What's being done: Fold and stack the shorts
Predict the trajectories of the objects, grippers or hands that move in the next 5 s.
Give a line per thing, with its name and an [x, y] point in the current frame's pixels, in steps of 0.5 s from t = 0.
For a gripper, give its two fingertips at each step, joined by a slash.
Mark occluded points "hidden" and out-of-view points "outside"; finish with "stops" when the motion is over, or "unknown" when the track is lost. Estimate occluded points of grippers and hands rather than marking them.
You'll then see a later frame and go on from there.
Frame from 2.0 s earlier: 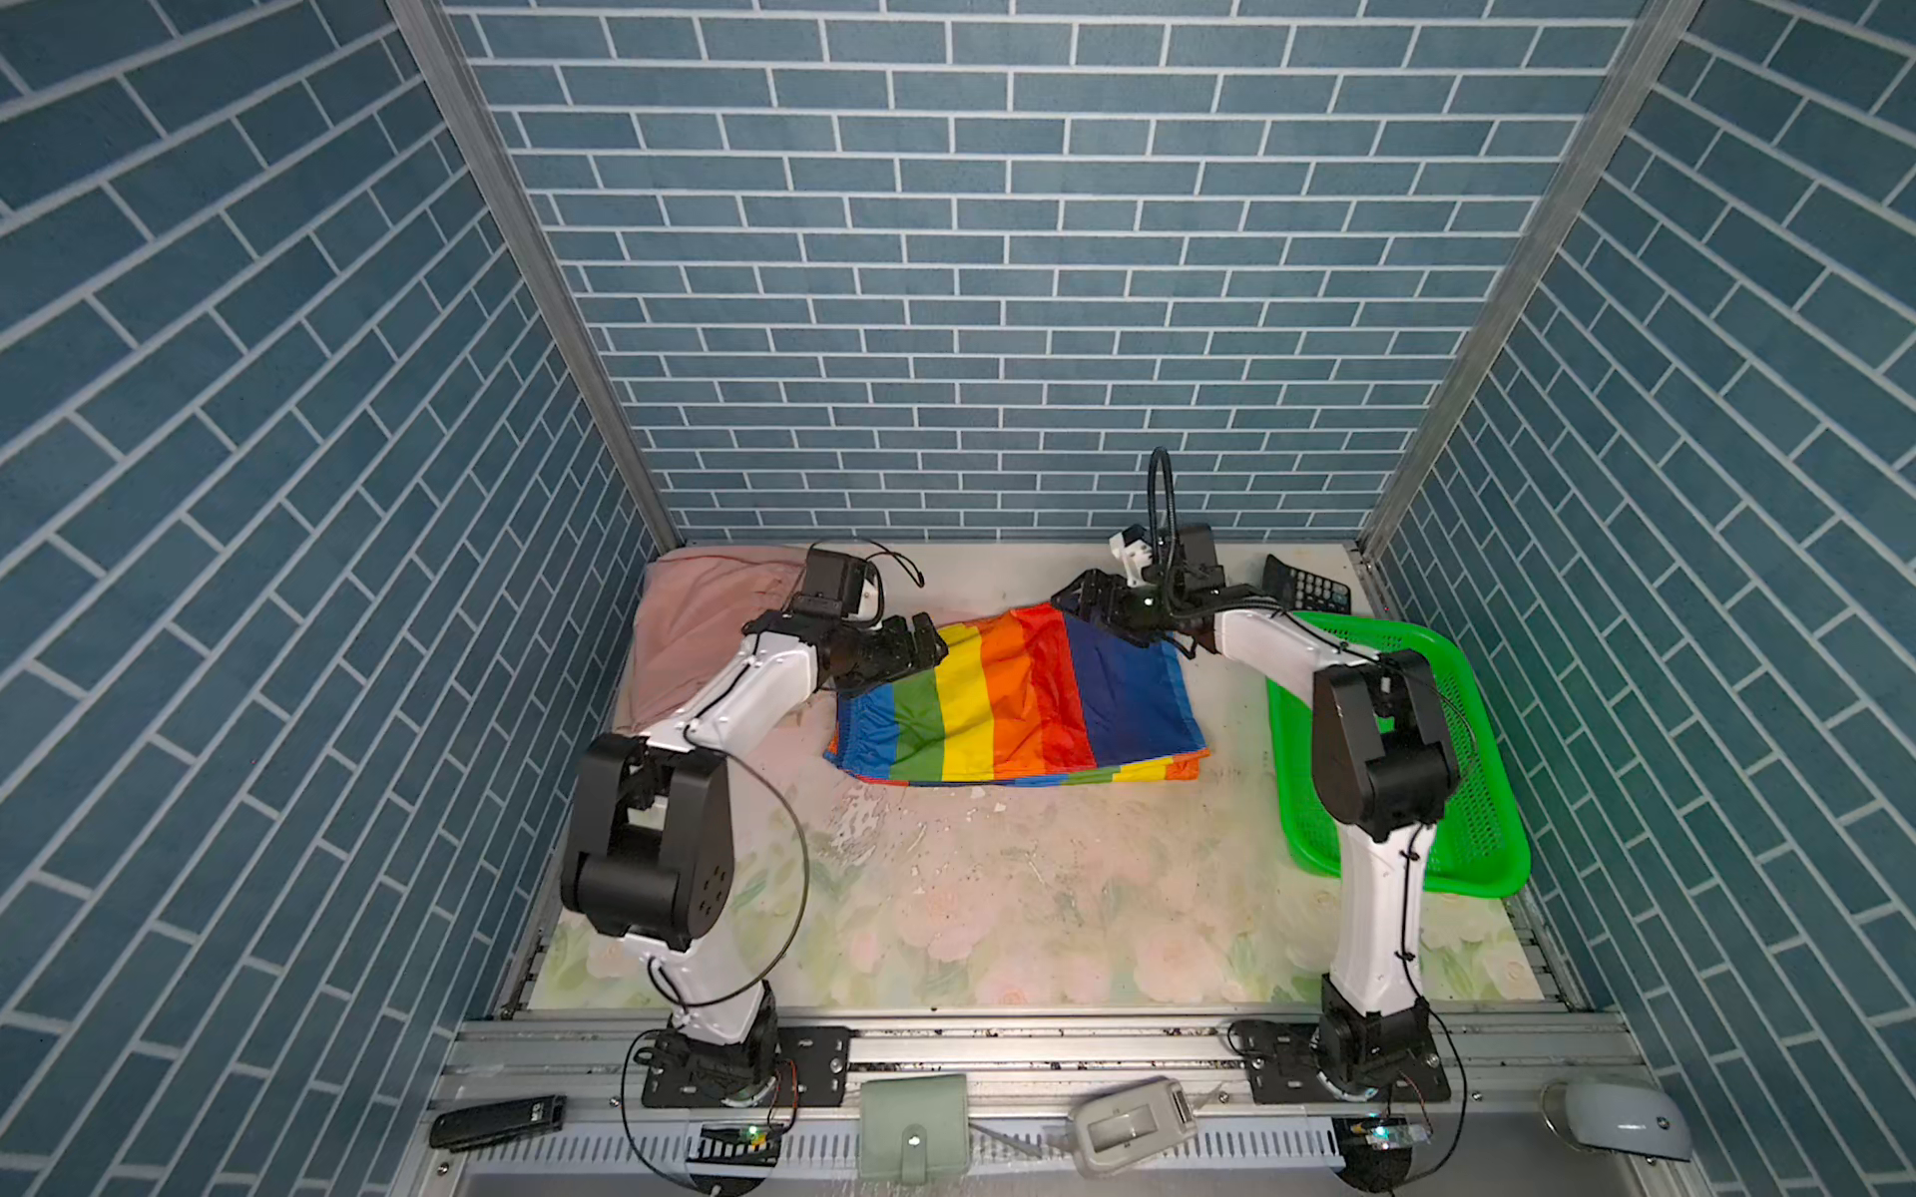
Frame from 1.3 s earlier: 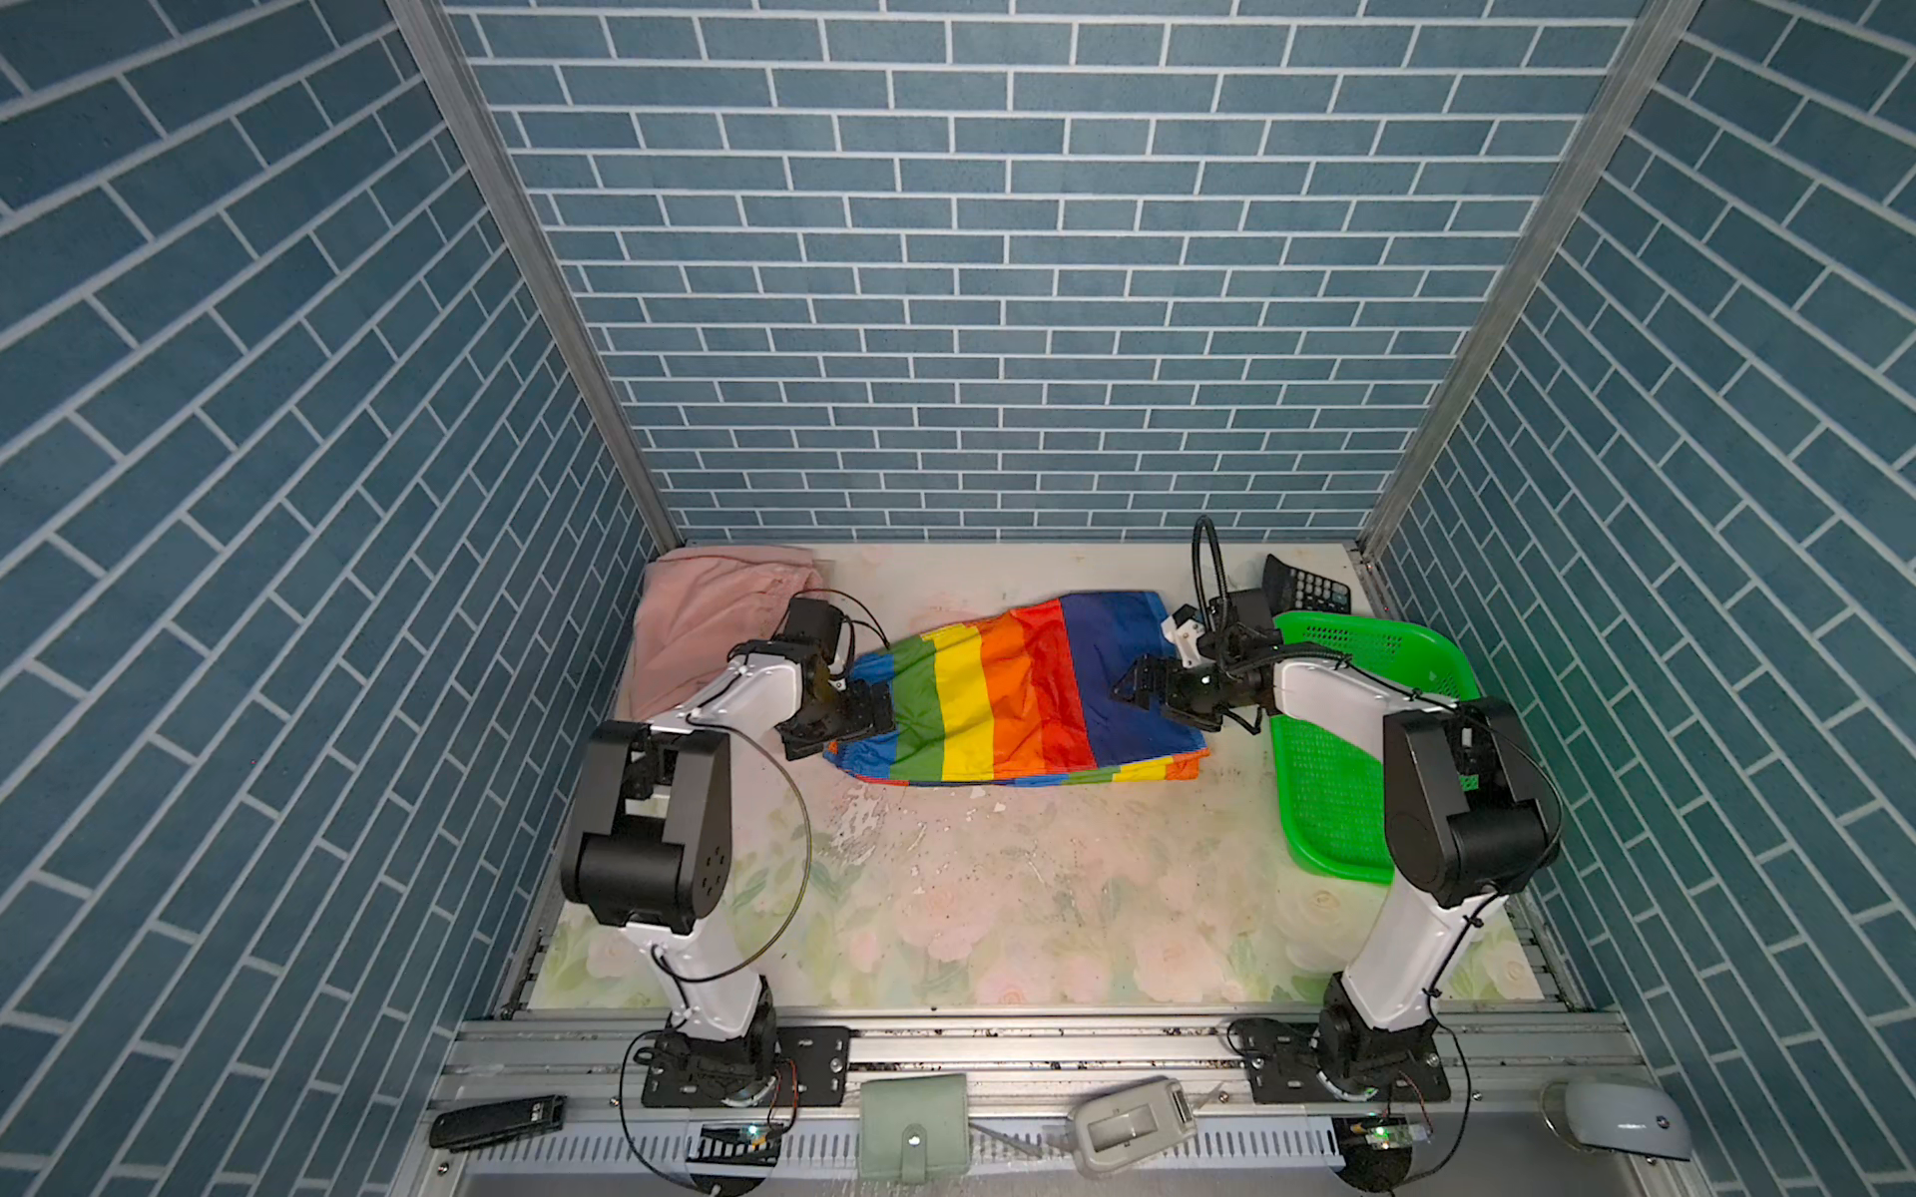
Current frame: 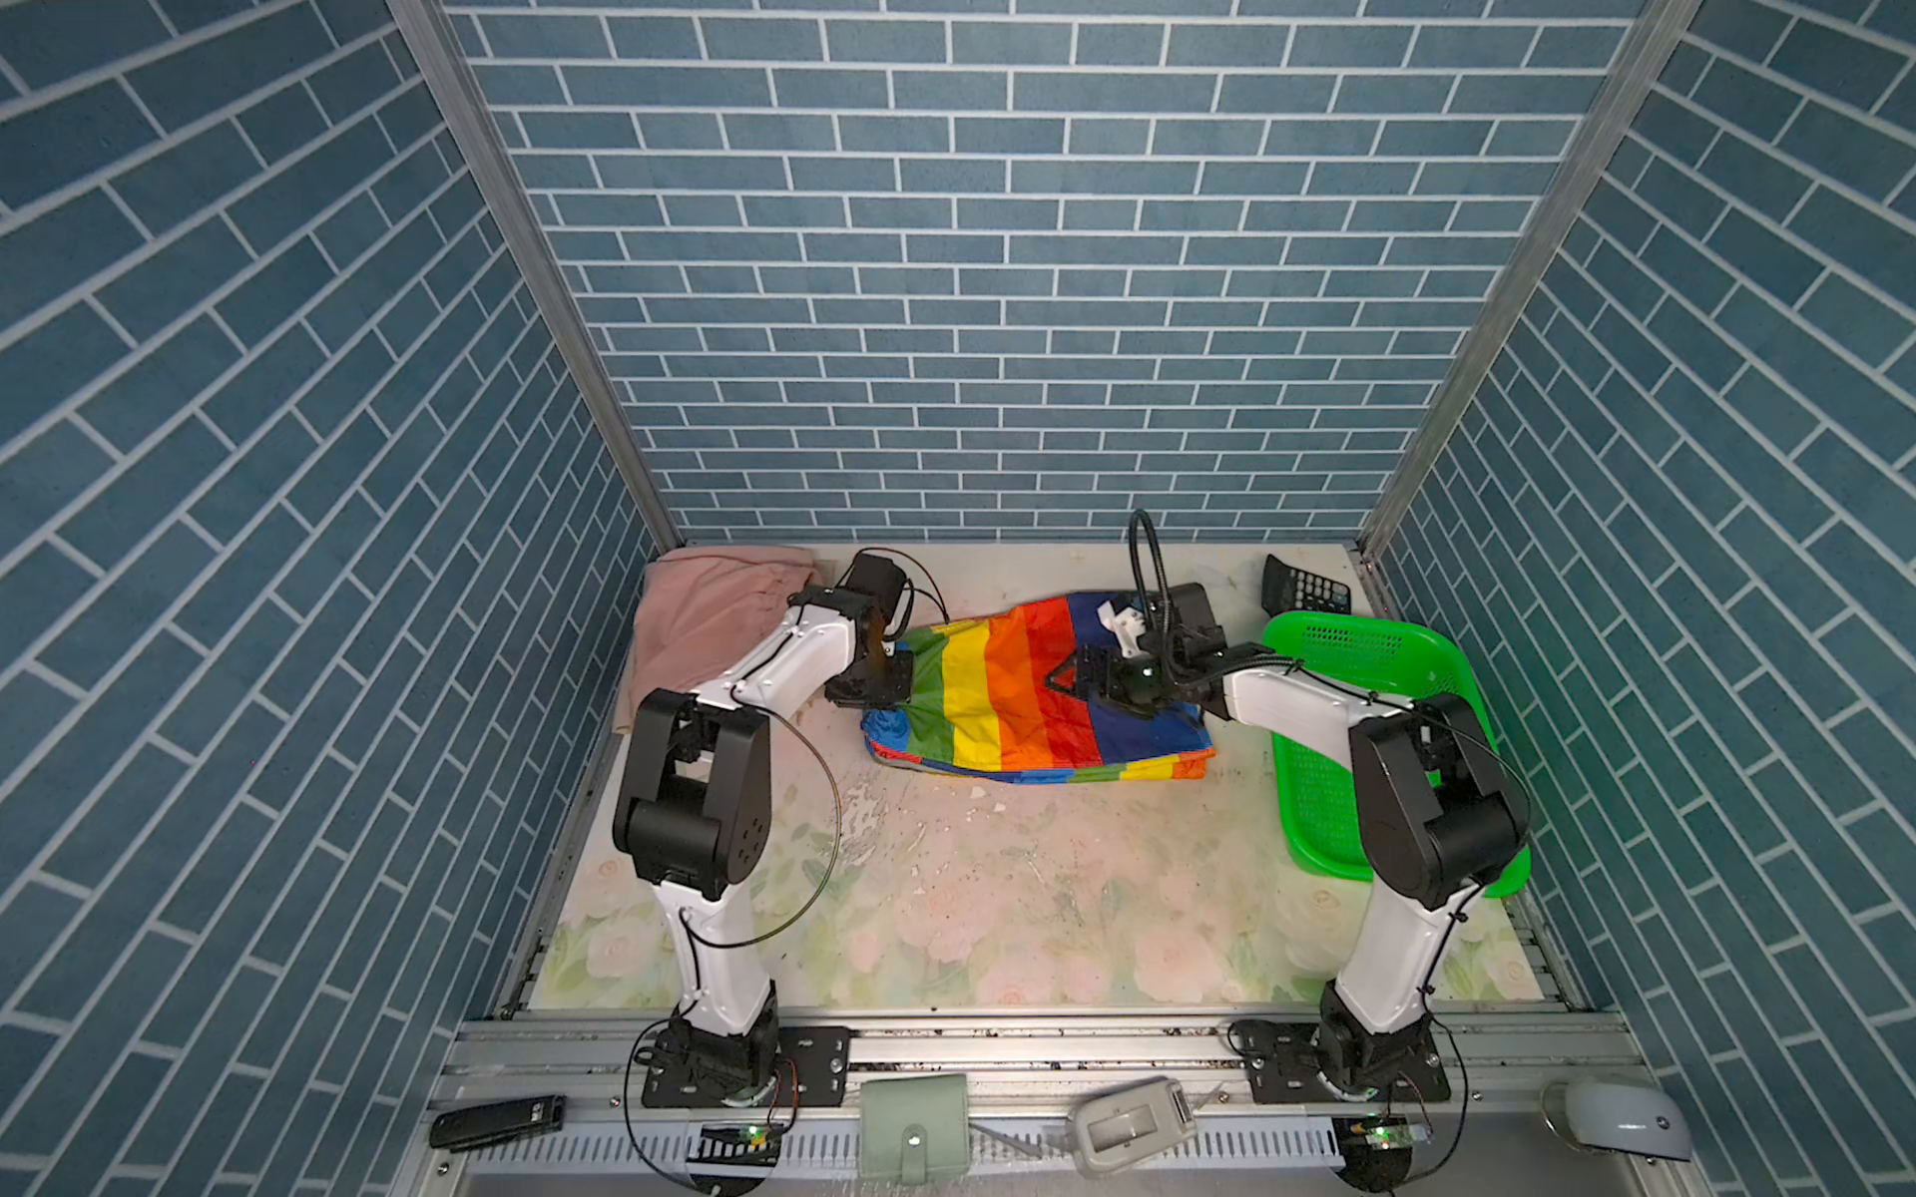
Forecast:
robot's left gripper: [884, 702]/[890, 702] [886, 687]/[891, 688] [901, 681]/[906, 682] [892, 668]/[896, 669] [893, 663]/[898, 664] [876, 651]/[881, 653] [906, 623]/[910, 625] [1010, 663]/[1014, 665] [1059, 682]/[1109, 692] [953, 593]/[1019, 579] [979, 700]/[1021, 662]
robot's right gripper: [1047, 680]/[1090, 697] [965, 619]/[999, 647] [928, 579]/[954, 612] [989, 610]/[1025, 642] [947, 761]/[990, 781] [1016, 695]/[1058, 719] [1081, 706]/[1127, 735] [1074, 717]/[1118, 745] [1077, 727]/[1117, 753] [1112, 669]/[1159, 695] [1009, 640]/[1049, 666]

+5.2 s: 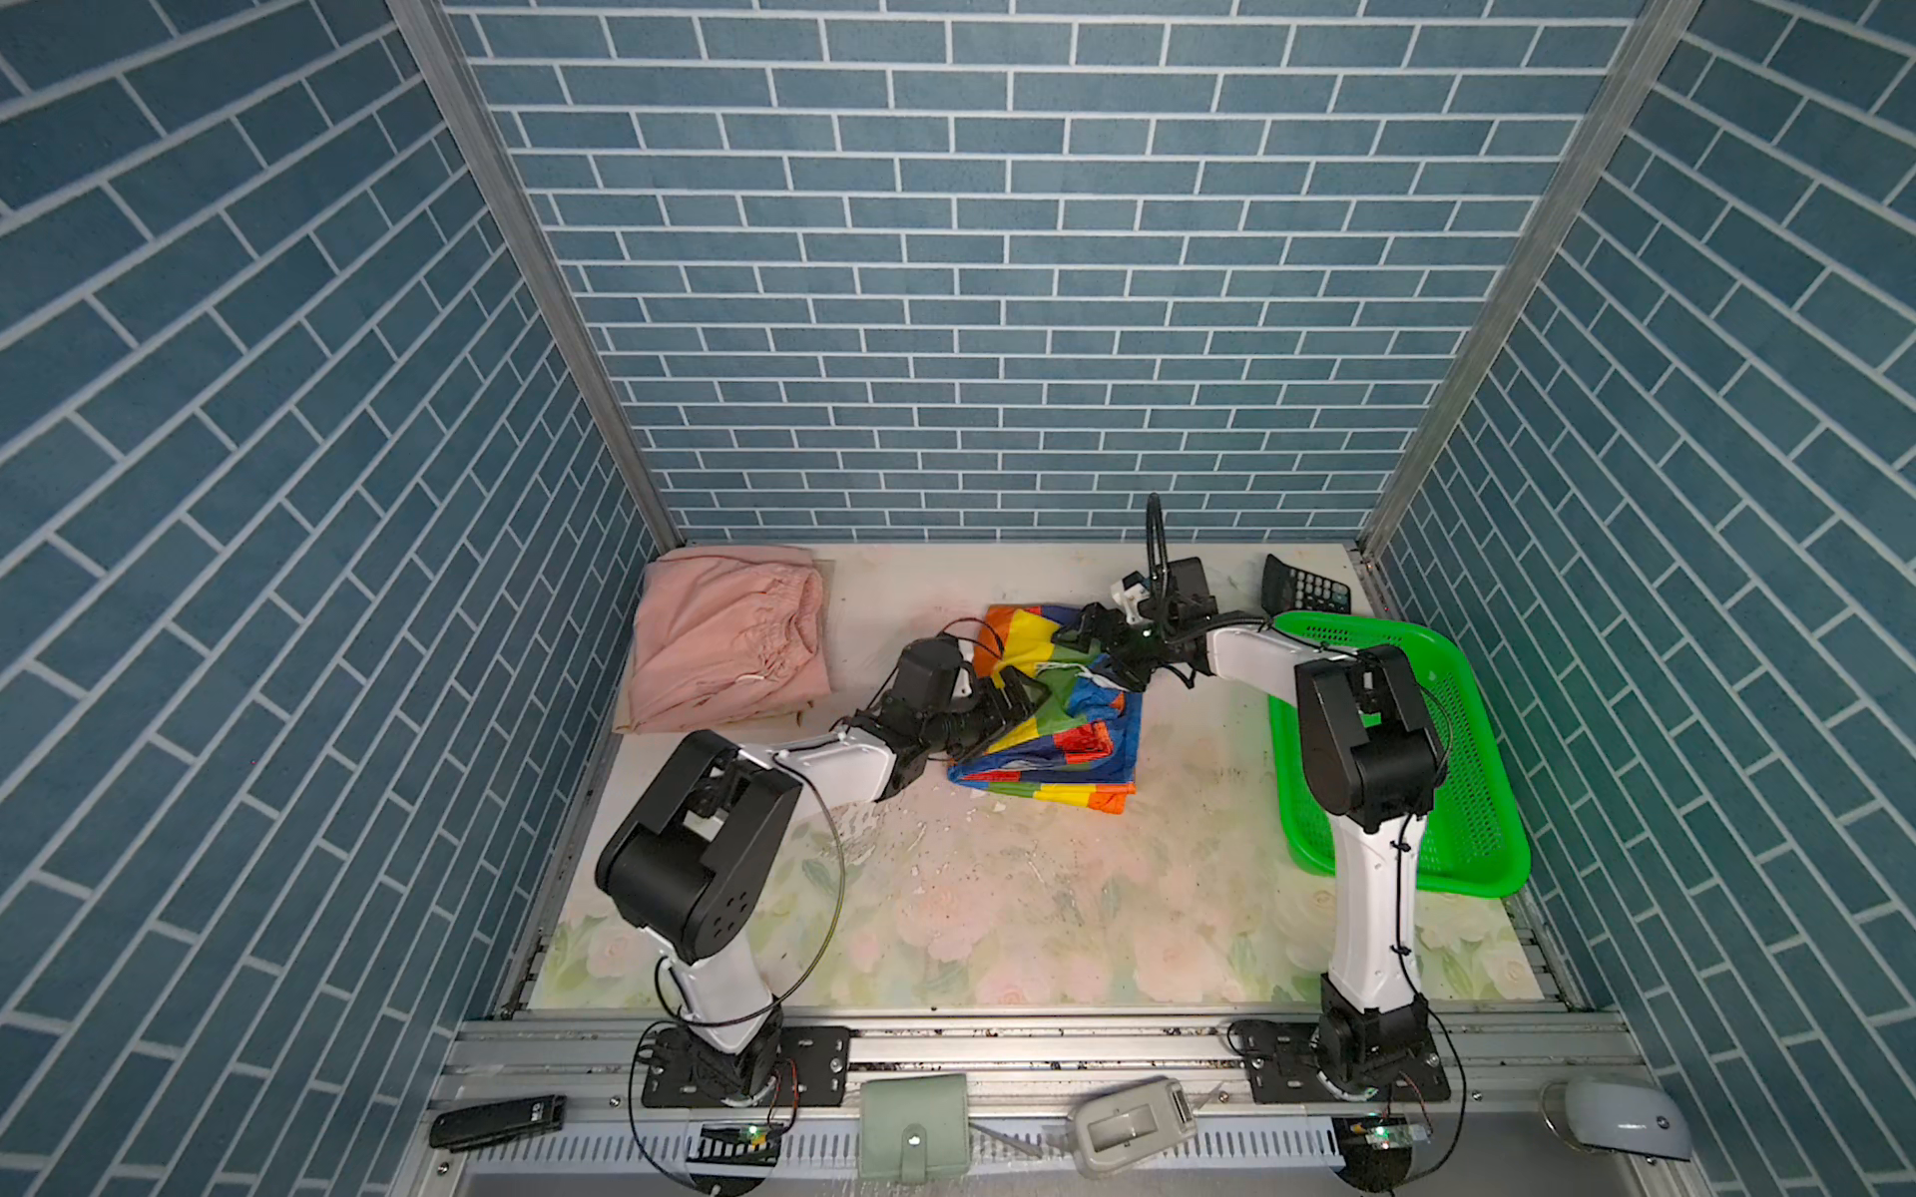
rainbow striped shorts: [1051, 709] [1054, 705] [1057, 700] [1057, 700] [1057, 700] [931, 649] [867, 606] [810, 573] [763, 567] [738, 593] [733, 610]
robot's left gripper: [1006, 727]/[1049, 693] [1008, 754]/[1056, 725] [942, 647]/[1003, 638] [983, 696]/[1025, 689] [1001, 697]/[1002, 697] [890, 616]/[891, 617] [815, 551]/[815, 551] [791, 539]/[792, 539] [715, 547]/[716, 547] [673, 587]/[674, 587] [663, 620]/[676, 615]
robot's right gripper: [1052, 639]/[1088, 670] [1072, 633]/[1106, 662] [1106, 647]/[1148, 669] [1112, 678]/[1156, 701] [1114, 675]/[1158, 698] [1038, 674]/[1082, 686] [956, 669]/[1000, 673] [942, 674]/[987, 677] [932, 663]/[977, 667] [915, 672]/[959, 676] [920, 682]/[966, 686]

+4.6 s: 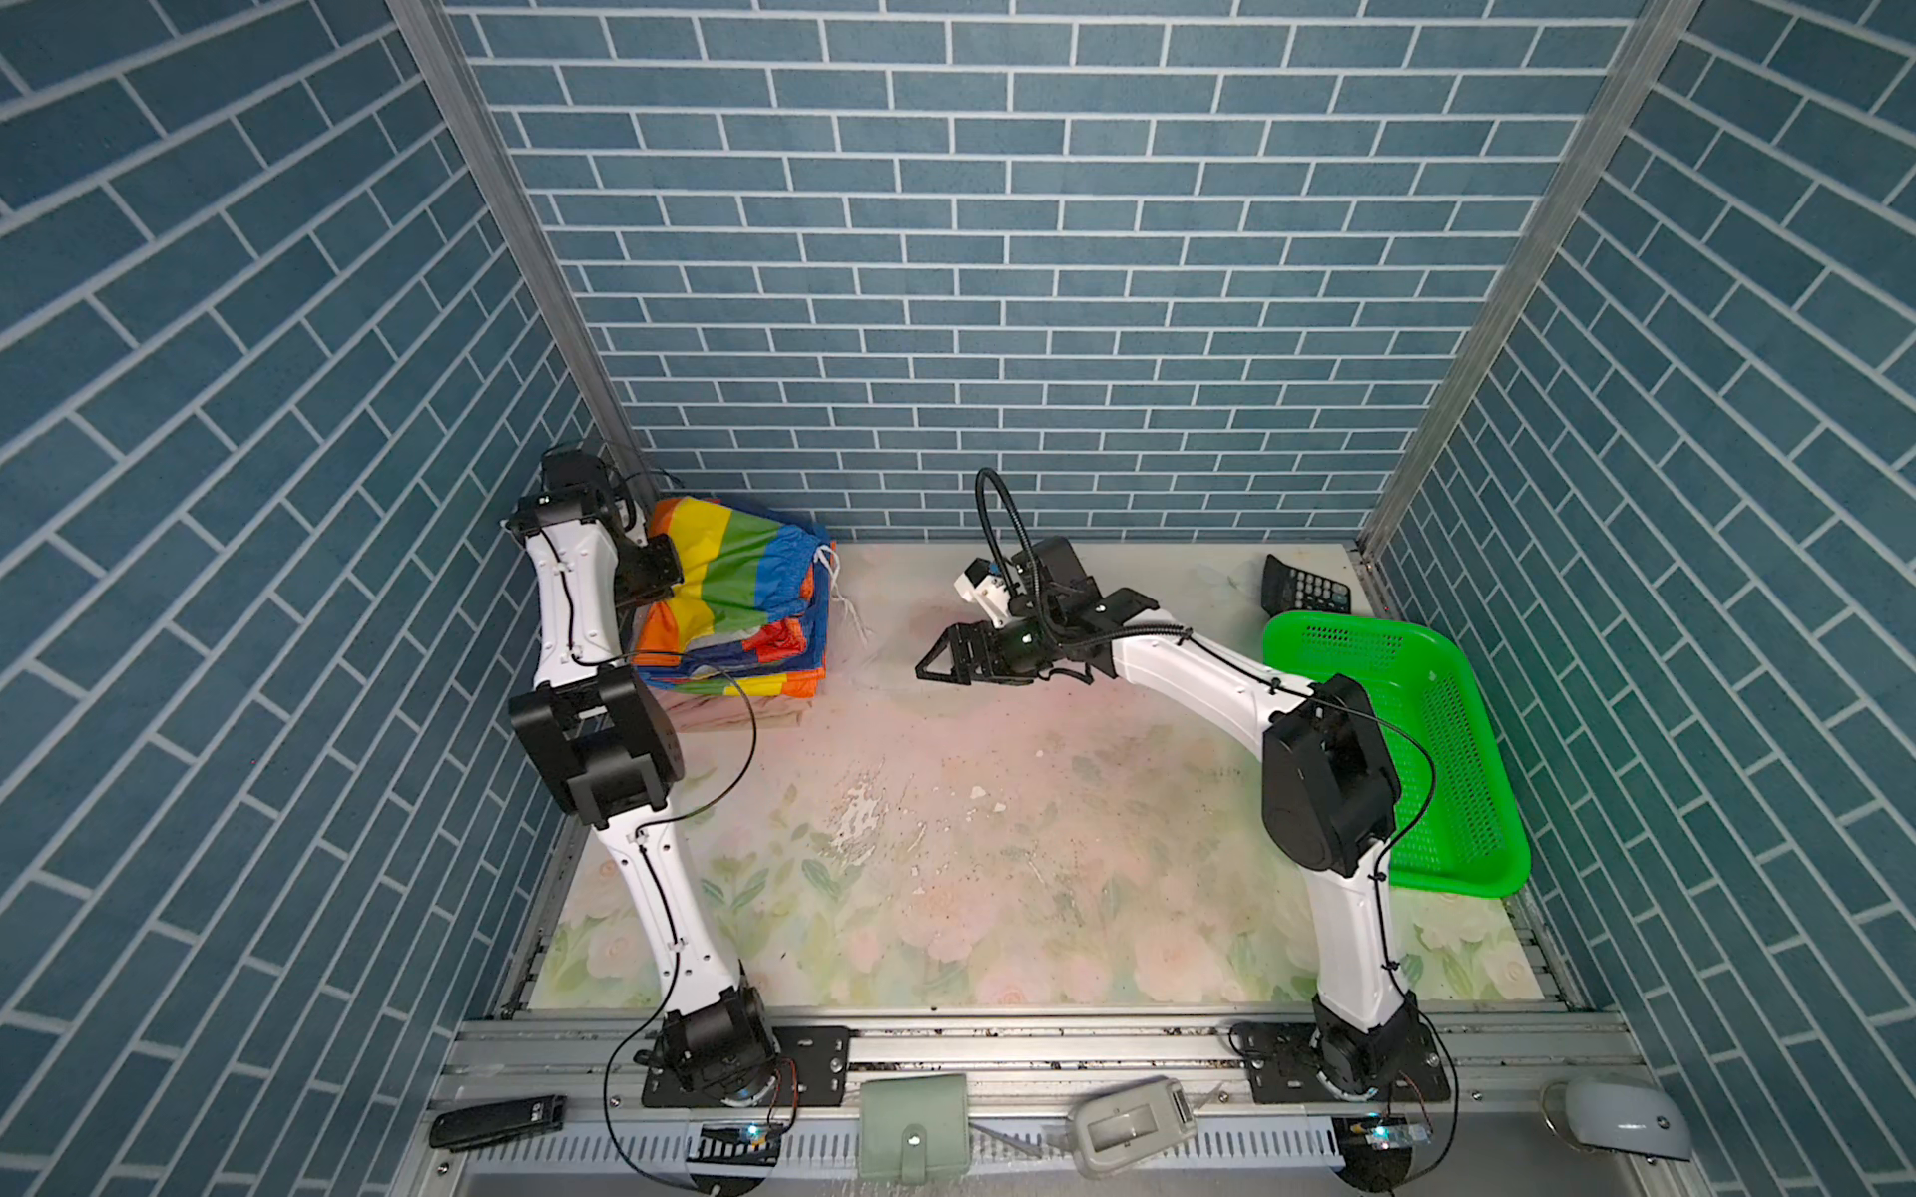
green plastic basket: [1389, 751] [1389, 751] [1389, 751] [1387, 751] [1376, 751] [1227, 697] [1102, 610] stops
robot's left gripper: [670, 592]/[671, 592] [648, 626]/[686, 611] [714, 559]/[774, 531] [784, 621]/[828, 584] [832, 544]/[887, 524] [896, 629]/[955, 621] [873, 623]/[937, 619] [868, 618]/[934, 613] [833, 607]/[905, 607] [730, 685]/[804, 679] [724, 673]/[799, 665]
robot's right gripper: [916, 674]/[960, 678] [924, 683]/[970, 688] [1087, 618]/[1146, 631] [1210, 683]/[1278, 706] [1243, 719]/[1281, 729] [1110, 682]/[1120, 684] [998, 599]/[1007, 602] [986, 561]/[1042, 577] [1264, 607]/[1336, 630] [1292, 729]/[1368, 744] [1284, 713]/[1361, 728]

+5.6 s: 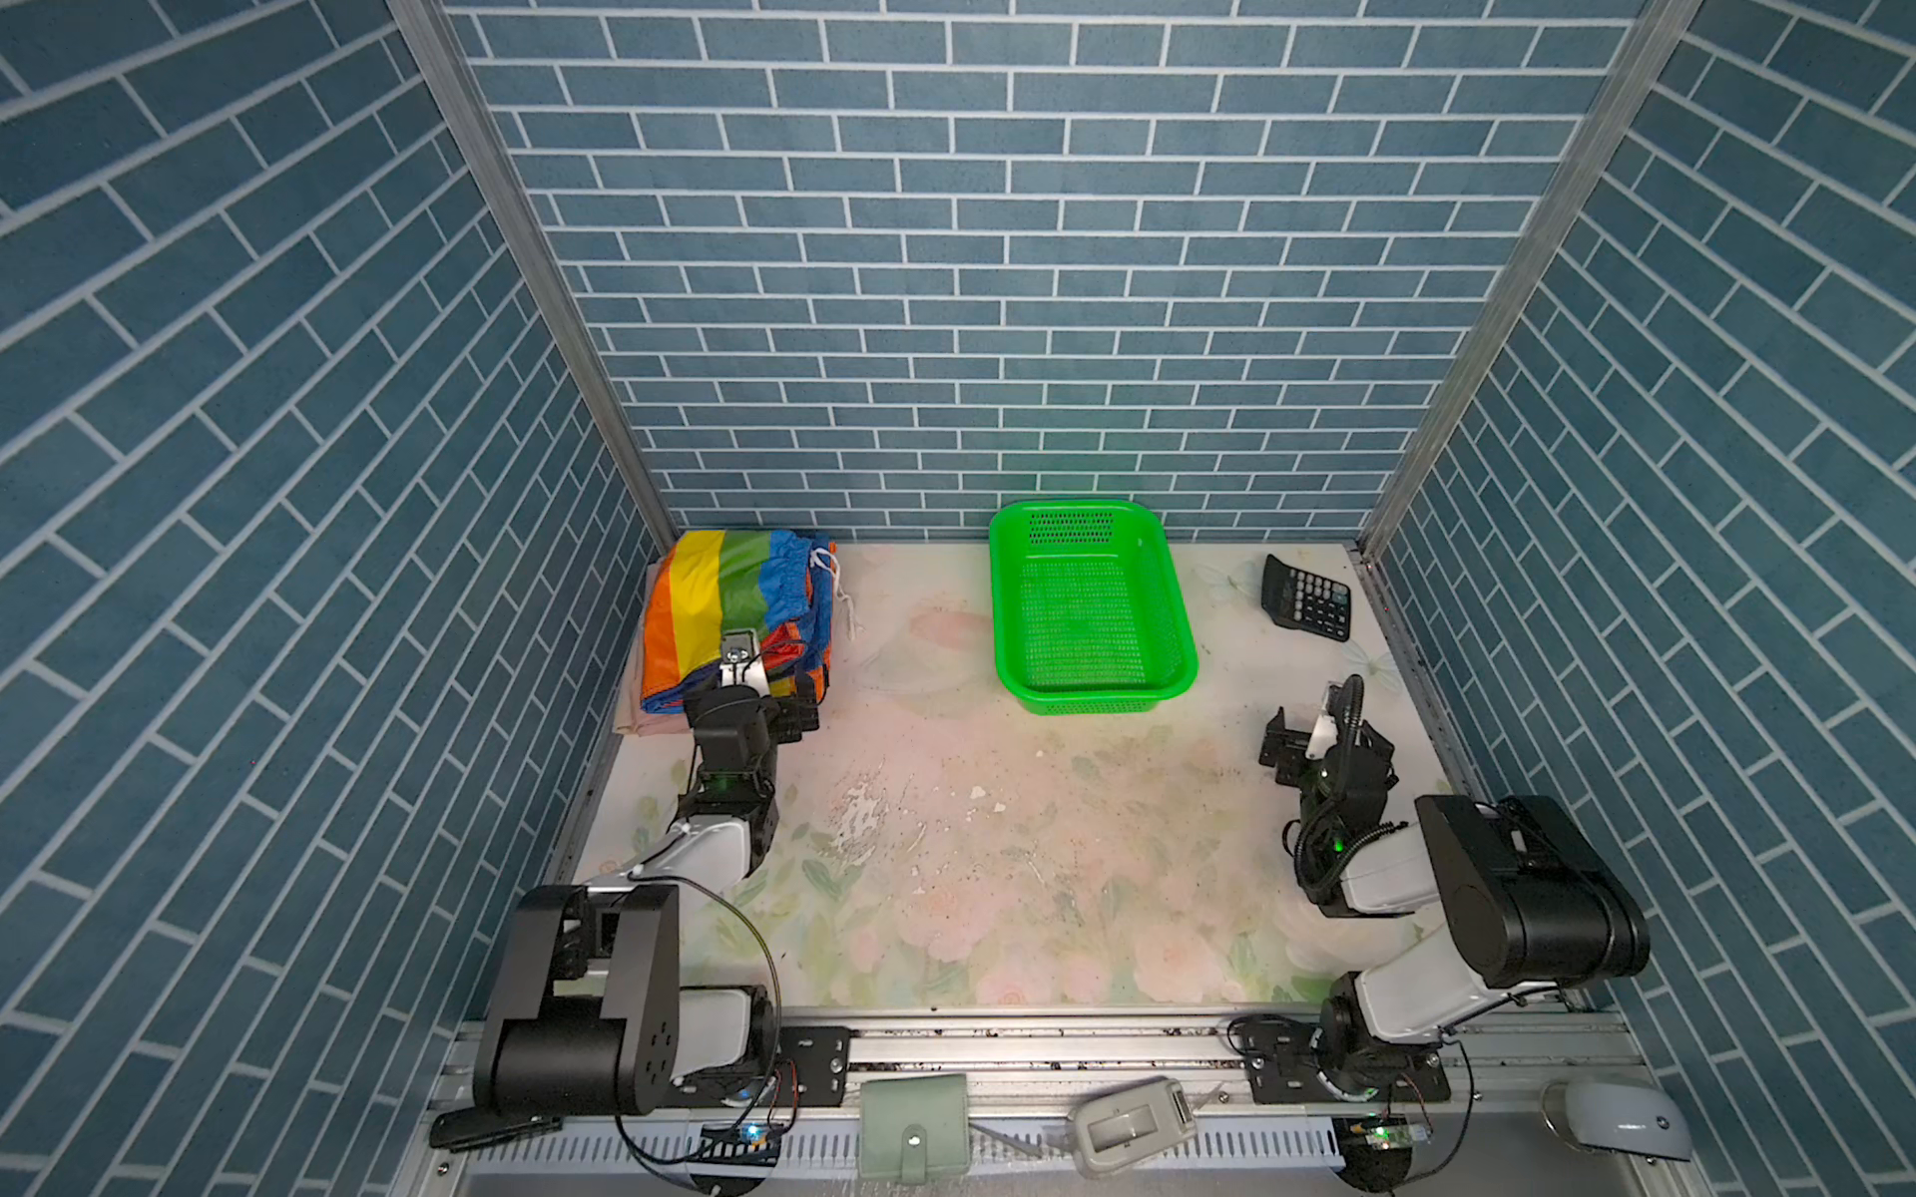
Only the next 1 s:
robot's left gripper: [722, 677]/[799, 669] [746, 714]/[818, 712] [742, 707]/[814, 704]

